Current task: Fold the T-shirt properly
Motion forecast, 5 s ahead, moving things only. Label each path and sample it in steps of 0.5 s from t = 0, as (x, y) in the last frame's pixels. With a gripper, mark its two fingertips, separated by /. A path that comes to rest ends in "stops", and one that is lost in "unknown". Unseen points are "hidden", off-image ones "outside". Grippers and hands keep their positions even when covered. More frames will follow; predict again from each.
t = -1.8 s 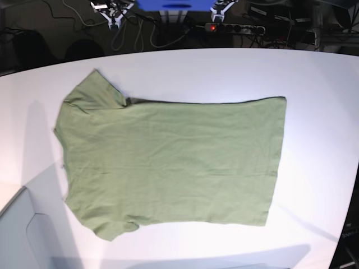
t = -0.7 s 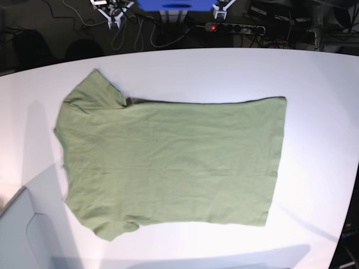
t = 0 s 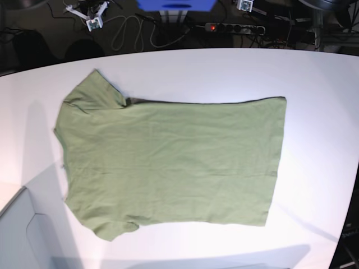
green T-shirt: (165, 161) (165, 161) (165, 161) (165, 161) (165, 161) (165, 161) (165, 161) (165, 161) (165, 161) (166, 154) (173, 145)
robot's left gripper: (240, 4)/(240, 4) (279, 40)/(265, 38) (308, 76)/(295, 78) (302, 90)/(291, 94) (295, 96)/(284, 100) (288, 97)/(286, 98) (288, 97)/(287, 97) (288, 97)/(287, 97) (288, 97)/(287, 97) (289, 95)/(289, 95) (296, 80)/(295, 80)
robot's right gripper: (96, 22)/(95, 23) (93, 44)/(84, 47) (105, 64)/(89, 69) (105, 67)/(88, 73) (105, 67)/(88, 72) (105, 67)/(88, 73) (104, 83)/(85, 89) (101, 82)/(84, 87) (97, 85)/(89, 87) (93, 78)/(92, 79) (90, 85)/(89, 86)

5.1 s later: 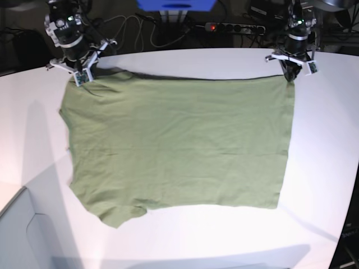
green T-shirt: (175, 143) (175, 147) (175, 150) (176, 153) (176, 155) (176, 157) stops
robot's left gripper: (297, 76)/(296, 76) (304, 82)/(303, 83) (307, 98)/(306, 98) (306, 98)/(306, 98) (304, 106)/(303, 106) (306, 125)/(305, 125) (306, 128)/(306, 128) (309, 125)/(302, 128) (327, 117)/(319, 123) (312, 112)/(300, 119) (314, 119)/(302, 126)
robot's right gripper: (86, 84)/(85, 84) (84, 105)/(83, 105) (93, 131)/(92, 132) (104, 145)/(103, 145) (100, 145)/(100, 145) (93, 144)/(92, 144) (93, 144)/(92, 144) (82, 142)/(72, 144) (84, 136)/(68, 139) (86, 128)/(69, 132) (86, 124)/(70, 127)

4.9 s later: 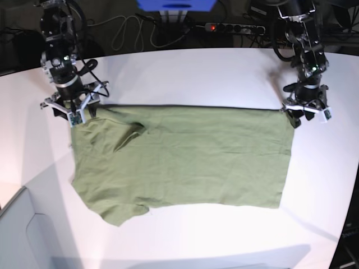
green T-shirt: (176, 158) (176, 158) (176, 158) (176, 158) (174, 156) (174, 149) (174, 140) (174, 128) (174, 117) stops
robot's left gripper: (314, 118)/(303, 125) (305, 118)/(294, 124) (298, 121)/(297, 121) (299, 120)/(298, 120) (299, 115)/(298, 115) (310, 112)/(309, 112) (301, 96)/(300, 96) (301, 78)/(300, 78) (302, 71)/(301, 71) (306, 66)/(300, 69) (312, 76)/(305, 80)
robot's right gripper: (86, 124)/(70, 127) (79, 125)/(63, 128) (70, 121)/(53, 123) (69, 117)/(52, 119) (60, 117)/(59, 117) (46, 133)/(45, 133) (50, 114)/(49, 114) (52, 94)/(51, 94) (52, 86)/(51, 87) (58, 82)/(49, 83) (52, 93)/(31, 95)

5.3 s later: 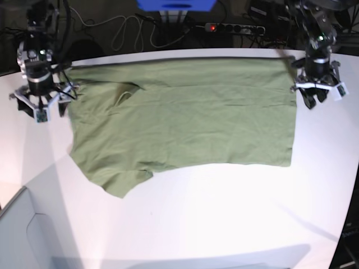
robot's left gripper: (327, 99)/(317, 106) (328, 144)/(317, 152) (302, 165)/(290, 171) (300, 162)/(293, 166) (296, 163)/(296, 163) (296, 163)/(296, 163) (296, 163)/(296, 163) (296, 160)/(295, 160) (296, 159)/(295, 159) (294, 164)/(293, 164) (298, 164)/(298, 164)
robot's right gripper: (56, 124)/(35, 125) (86, 180)/(65, 183) (88, 169)/(68, 172) (83, 175)/(63, 179) (88, 198)/(68, 200) (99, 200)/(77, 201) (108, 195)/(86, 195) (118, 193)/(97, 193) (108, 193)/(107, 193) (103, 203)/(102, 203) (97, 191)/(97, 191)

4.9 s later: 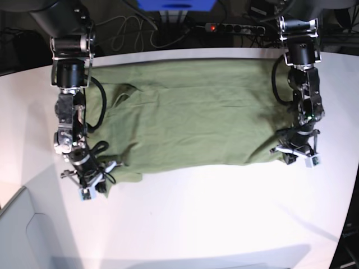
green T-shirt: (177, 117) (178, 115) (179, 112) (179, 108) (178, 104) (178, 103) (176, 99) stops
robot's left gripper: (296, 162)/(296, 162) (299, 158)/(299, 158) (305, 154)/(305, 154) (303, 146)/(302, 146) (302, 141)/(301, 141) (308, 139)/(307, 139) (303, 132)/(303, 132) (308, 125)/(299, 130) (307, 133)/(297, 138) (304, 131)/(295, 136) (300, 132)/(290, 137)
robot's right gripper: (97, 195)/(97, 195) (97, 187)/(96, 187) (84, 177)/(83, 177) (83, 174)/(82, 174) (81, 160)/(80, 160) (76, 153)/(76, 153) (77, 148)/(77, 148) (85, 148)/(69, 149) stops

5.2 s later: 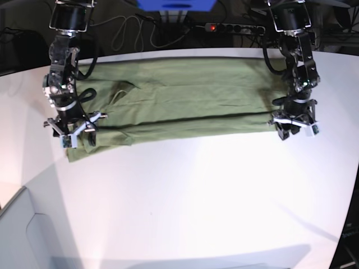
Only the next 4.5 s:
robot's left gripper: (300, 133)/(291, 138) (297, 133)/(288, 138) (301, 134)/(291, 138) (302, 133)/(293, 138) (302, 132)/(293, 137) (293, 129)/(284, 134) (292, 132)/(288, 133) stops
robot's right gripper: (86, 150)/(70, 150) (86, 150)/(70, 151) (85, 150)/(69, 150) (85, 150)/(69, 150) (85, 150)/(69, 150) (85, 150)/(69, 150) (85, 150)/(69, 150) (90, 159)/(73, 159) (88, 172)/(71, 172) (87, 153)/(75, 153)

